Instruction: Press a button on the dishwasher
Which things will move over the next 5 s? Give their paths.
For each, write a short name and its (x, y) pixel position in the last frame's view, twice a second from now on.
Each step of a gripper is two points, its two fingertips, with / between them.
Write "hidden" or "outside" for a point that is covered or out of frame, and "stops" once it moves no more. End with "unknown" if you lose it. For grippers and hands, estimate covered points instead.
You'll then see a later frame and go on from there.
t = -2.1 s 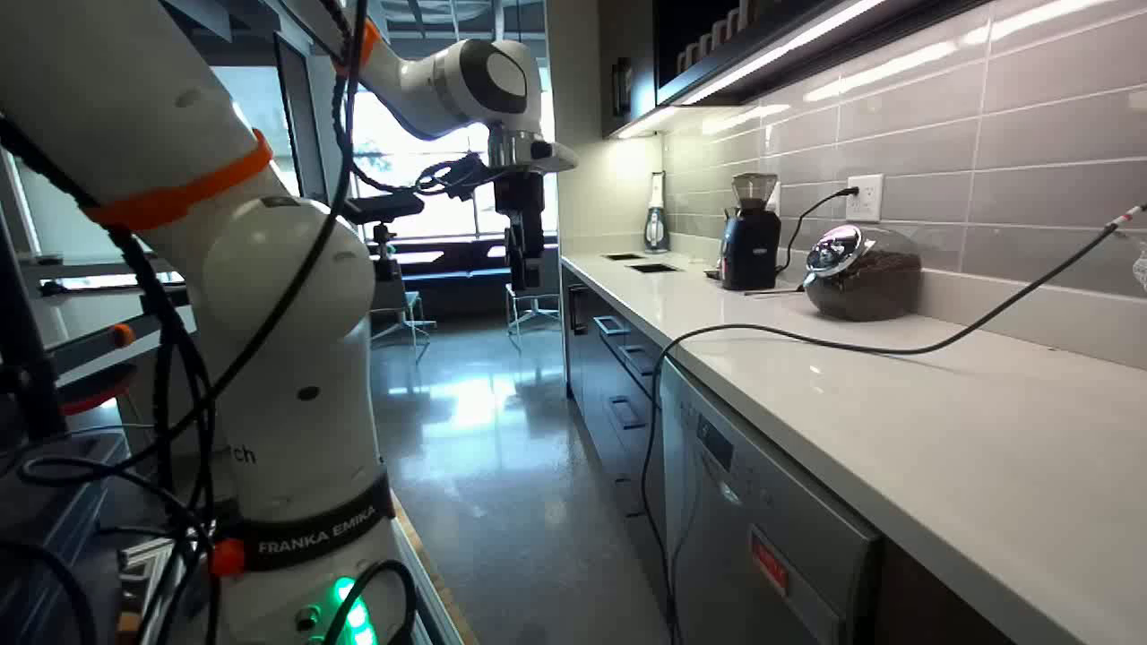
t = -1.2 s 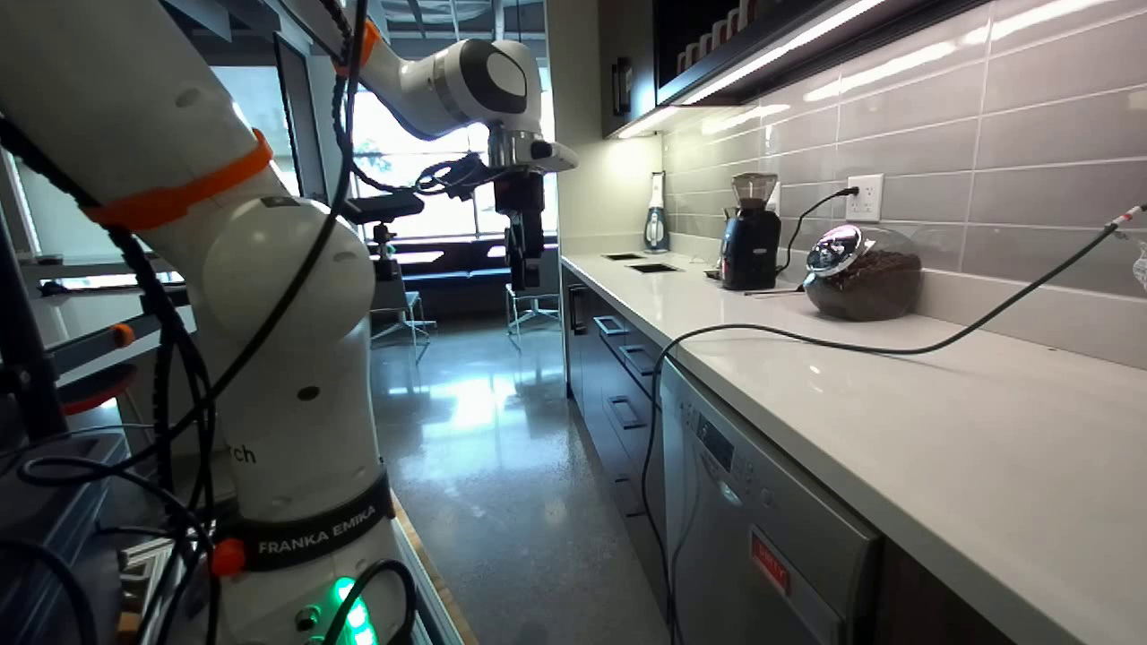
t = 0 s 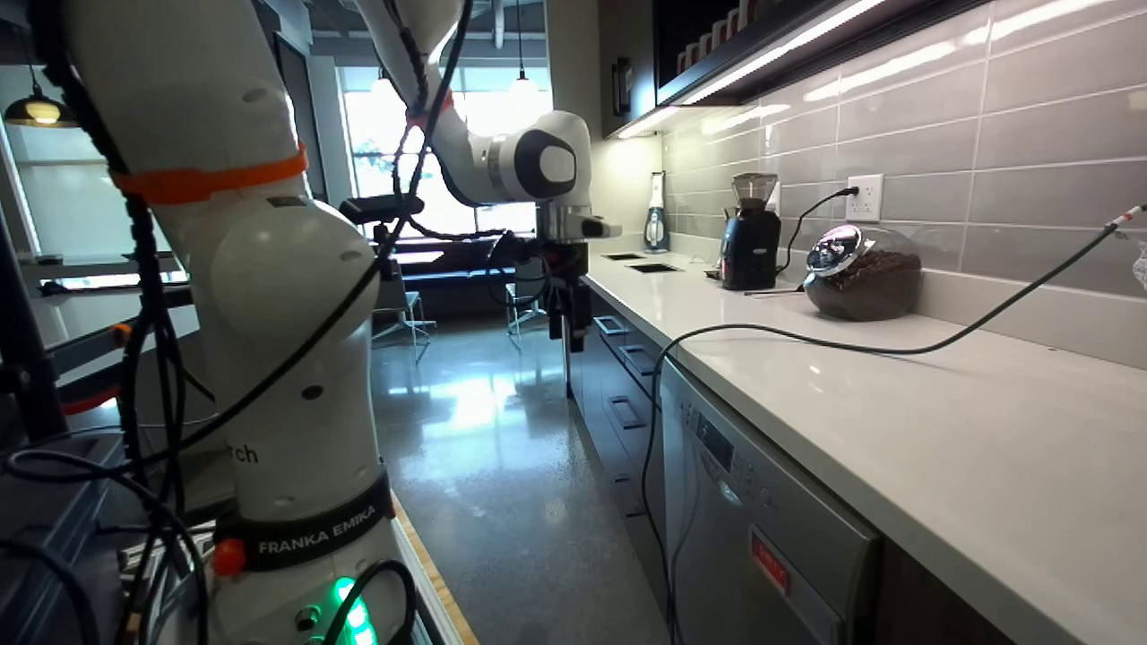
gripper: (579, 352)/(558, 341) (588, 389)/(566, 371) (590, 402)/(569, 381) (613, 424)/(594, 400) (625, 437)/(606, 411) (634, 437)/(614, 412) (649, 434)/(629, 410) (653, 430)/(644, 420) (652, 425)/(652, 425) stops

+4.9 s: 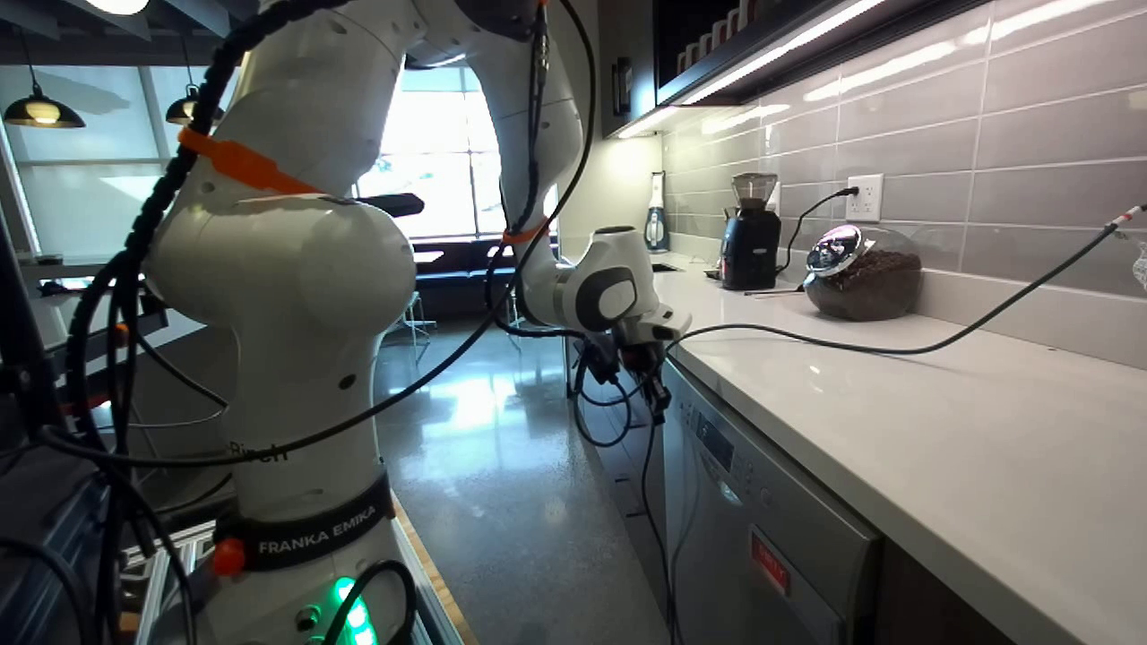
gripper: (659, 423)/(659, 423) (664, 423)/(664, 423) (669, 423)/(669, 422) (672, 422)/(671, 422) (674, 425)/(674, 424) stops

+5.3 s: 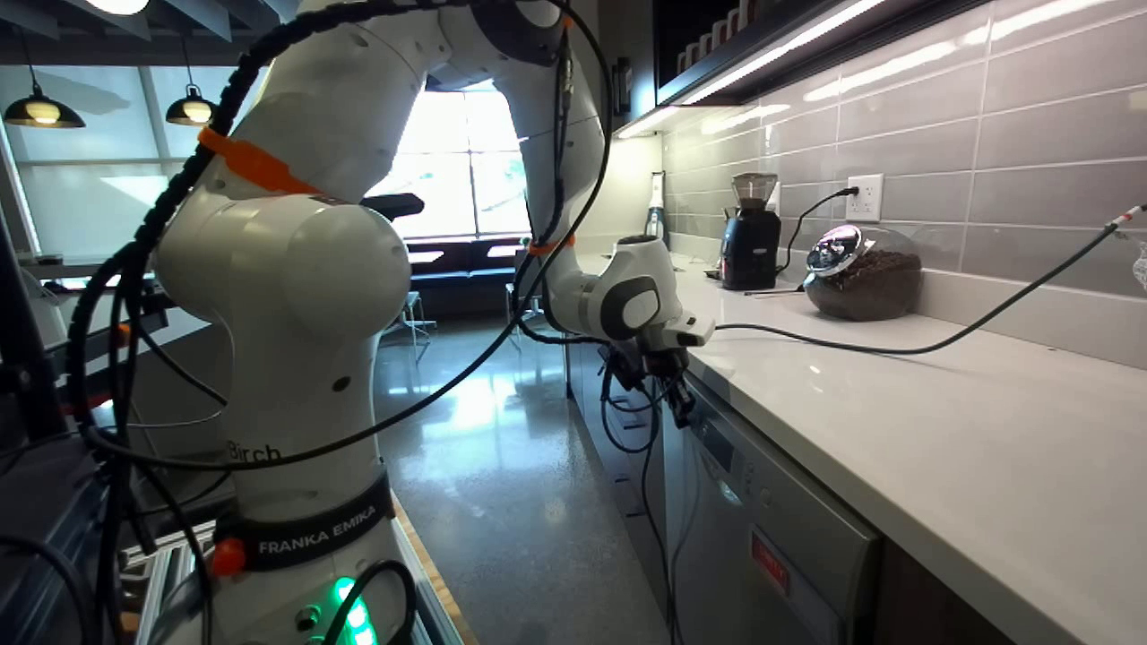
gripper: (683, 426)/(683, 426) (683, 426)/(683, 426) (683, 426)/(683, 426) (683, 426)/(683, 426) (683, 426)/(683, 426) (681, 429)/(679, 426) (660, 433)/(646, 417) (647, 420)/(624, 401) (629, 387)/(607, 371) (622, 355)/(599, 341) (623, 322)/(599, 311)

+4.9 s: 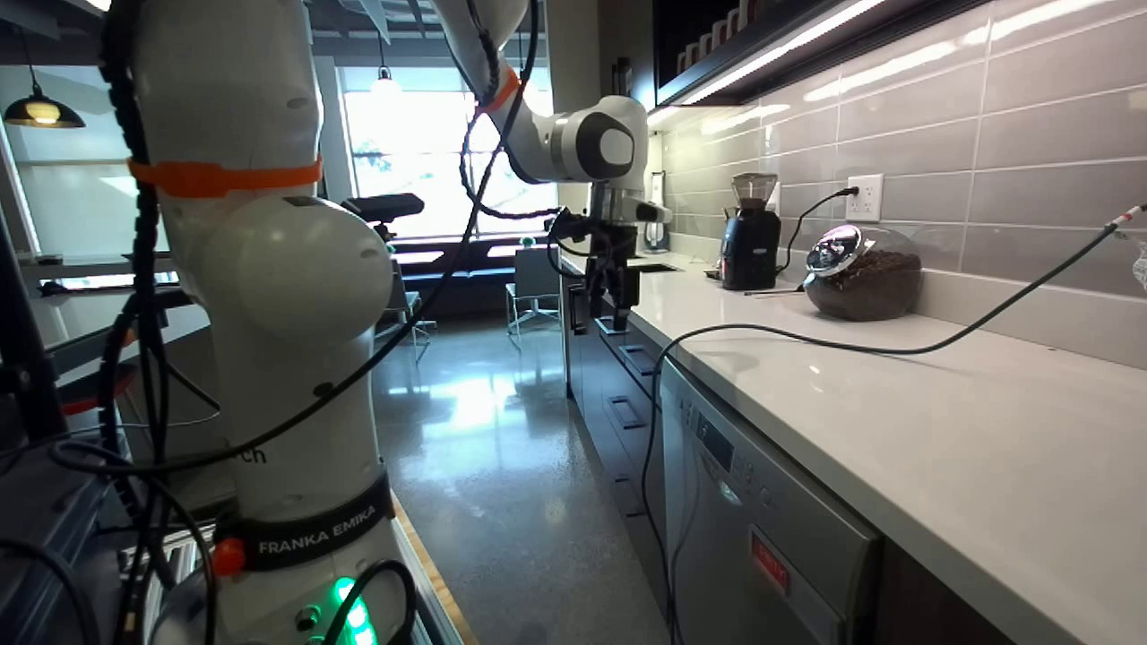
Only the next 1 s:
gripper: (622, 331)/(598, 320) (631, 297)/(606, 289) (639, 276)/(612, 271)

